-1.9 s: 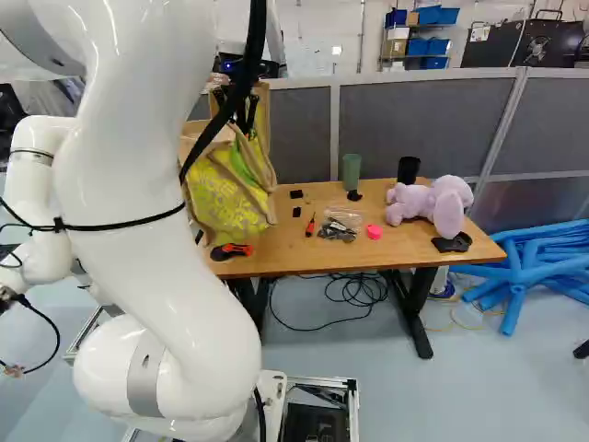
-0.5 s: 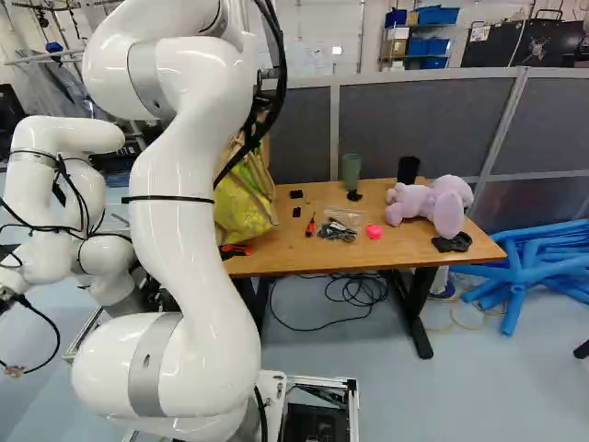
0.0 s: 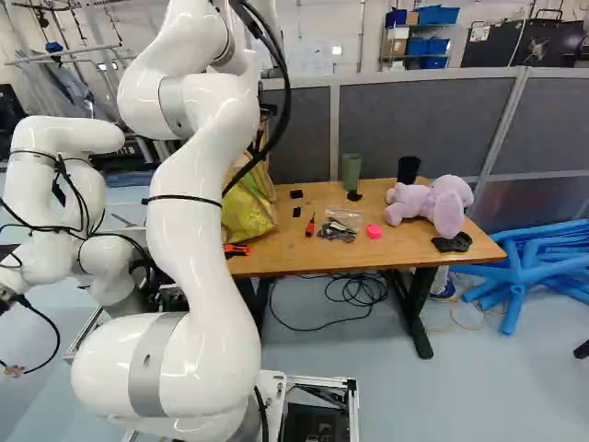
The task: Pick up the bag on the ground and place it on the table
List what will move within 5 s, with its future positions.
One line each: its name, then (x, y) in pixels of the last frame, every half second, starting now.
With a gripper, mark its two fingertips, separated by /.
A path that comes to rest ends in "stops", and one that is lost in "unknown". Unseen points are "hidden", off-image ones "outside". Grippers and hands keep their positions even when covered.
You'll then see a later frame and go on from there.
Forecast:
right gripper: (250, 157)/(255, 157) (250, 165)/(255, 165) (245, 166)/(260, 166) (234, 163)/(266, 163) (226, 155)/(268, 155) (223, 146)/(266, 146) (219, 135)/(264, 135) (216, 127)/(262, 127) (215, 123)/(261, 123) stops

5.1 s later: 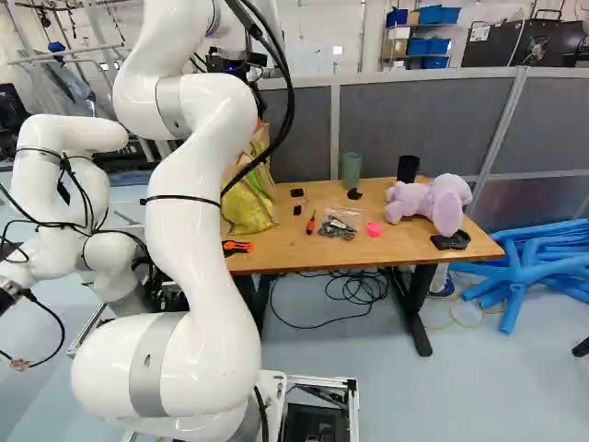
yellow-green patterned tote bag: (237, 173) (238, 169) (240, 165) (242, 160) (244, 157) (246, 154) stops
right gripper: (214, 122)/(260, 122) (214, 122)/(260, 122) (214, 122)/(260, 122) (214, 122)/(260, 122) (214, 122)/(260, 122) (214, 122)/(260, 122) (214, 122)/(260, 122) (214, 122)/(260, 122) (216, 124)/(263, 125) (222, 127)/(267, 128) (229, 132)/(273, 135)
left gripper: outside outside outside (0, 276)/(4, 314) (0, 263)/(15, 294) (0, 253)/(30, 274) (0, 249)/(41, 262) stops

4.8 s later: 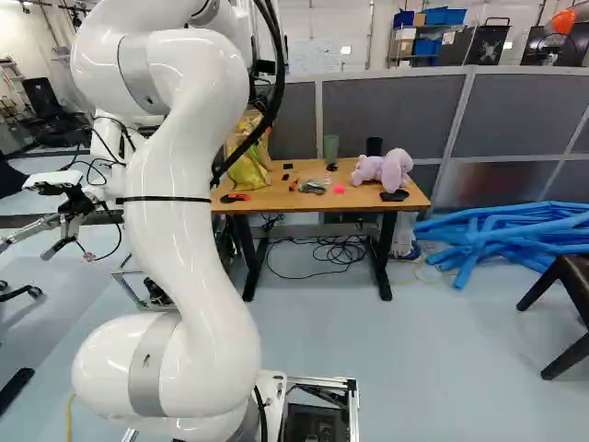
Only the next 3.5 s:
right gripper: (225, 130)/(271, 132) (235, 136)/(277, 139) (243, 144)/(284, 148) (249, 156)/(291, 159) (255, 170)/(296, 173) (257, 184)/(299, 186) (257, 196)/(299, 198) (256, 208)/(299, 210)

